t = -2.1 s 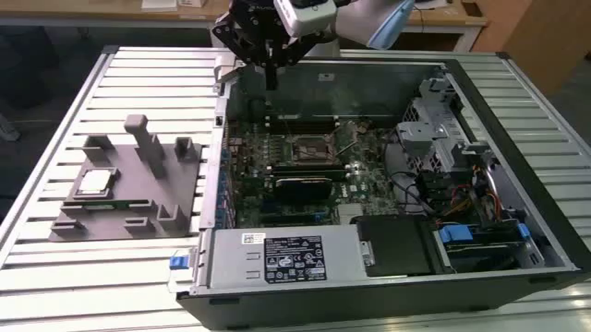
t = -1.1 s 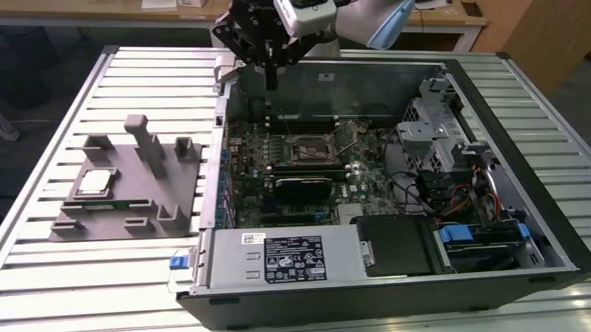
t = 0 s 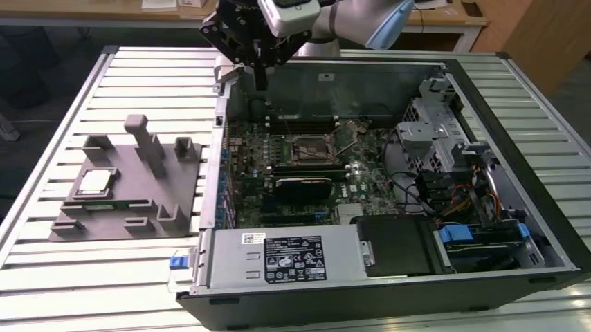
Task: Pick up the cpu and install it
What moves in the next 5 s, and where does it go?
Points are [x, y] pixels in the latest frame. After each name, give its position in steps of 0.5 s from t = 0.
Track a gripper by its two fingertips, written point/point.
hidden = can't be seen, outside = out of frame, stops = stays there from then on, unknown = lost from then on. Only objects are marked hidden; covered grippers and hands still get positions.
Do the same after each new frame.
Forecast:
gripper: [263, 87]/[262, 87] [256, 87]/[256, 86] [248, 87]/[248, 87] [240, 87]/[240, 86] [232, 86]/[231, 86] [224, 87]/[223, 86] [215, 87]/[215, 86] [207, 86]/[206, 86] [198, 87]/[197, 86] [188, 86]/[187, 86] [178, 87]/[178, 86]

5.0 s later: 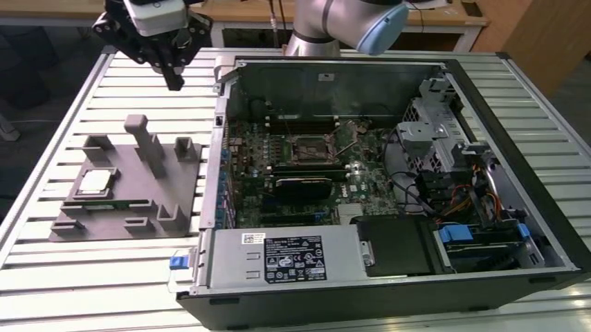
gripper: [178, 87]/[178, 86] [168, 87]/[168, 86] [159, 87]/[159, 87] [150, 87]/[150, 87] [141, 87]/[140, 87] [132, 87]/[132, 87] [124, 87]/[123, 87] [116, 88]/[116, 88] [113, 91]/[113, 91] [113, 95]/[112, 95] [113, 99]/[113, 99]

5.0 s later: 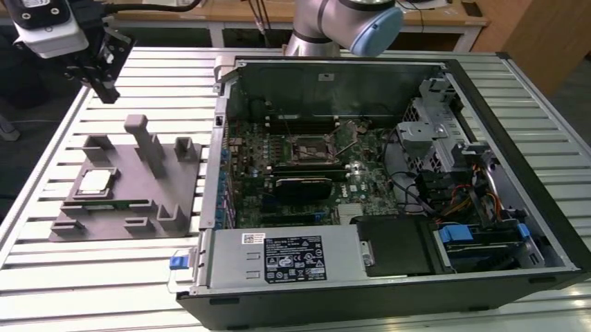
gripper: [113, 99]/[113, 99] [113, 102]/[112, 102] [112, 105]/[111, 105] [109, 107]/[108, 107] [105, 109]/[105, 109] [102, 111]/[102, 111] [99, 112]/[99, 112] [96, 114]/[96, 114] [95, 116]/[95, 116] [94, 119]/[94, 119] [94, 121]/[94, 121]

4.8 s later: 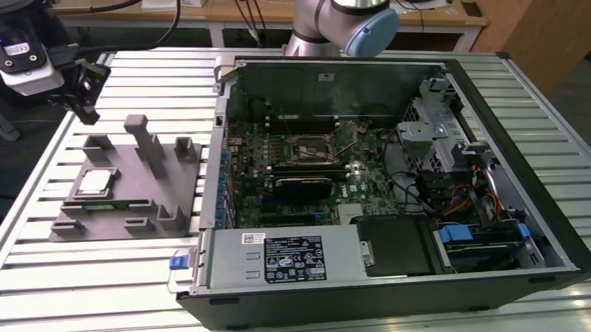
gripper: [94, 120]/[93, 120] [94, 122]/[93, 122] [94, 122]/[94, 122] [93, 123]/[92, 123] [90, 123]/[90, 123] [88, 124]/[88, 124] [87, 125]/[86, 125] [85, 126]/[85, 126] [83, 127]/[82, 127] stops

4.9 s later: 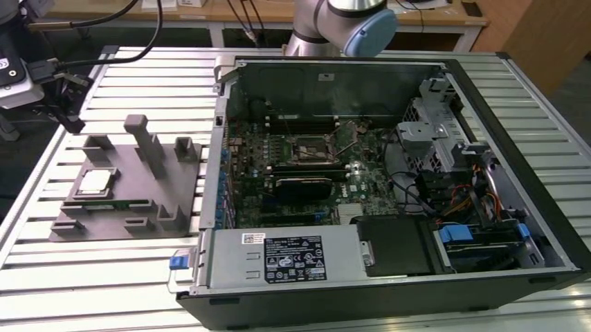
gripper: [79, 129]/[79, 129] [78, 130]/[77, 130] [78, 132]/[77, 132] [79, 135]/[79, 135] [80, 137]/[80, 137] [81, 140]/[81, 140] [83, 142]/[82, 142] [83, 144]/[83, 144] [84, 146]/[84, 146] stops

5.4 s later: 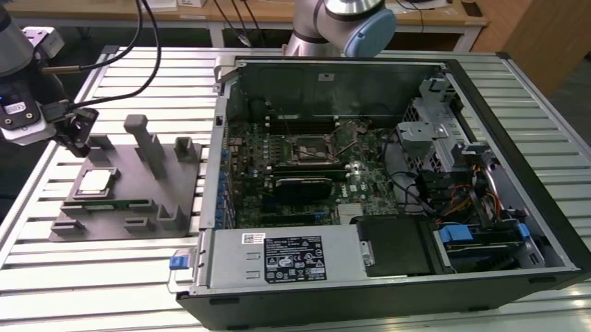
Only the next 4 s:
gripper: [85, 153]/[85, 153] [85, 157]/[85, 157] [85, 160]/[85, 160] [86, 163]/[86, 163] [87, 166]/[87, 166] [88, 168]/[88, 168] [90, 170]/[89, 170] stops

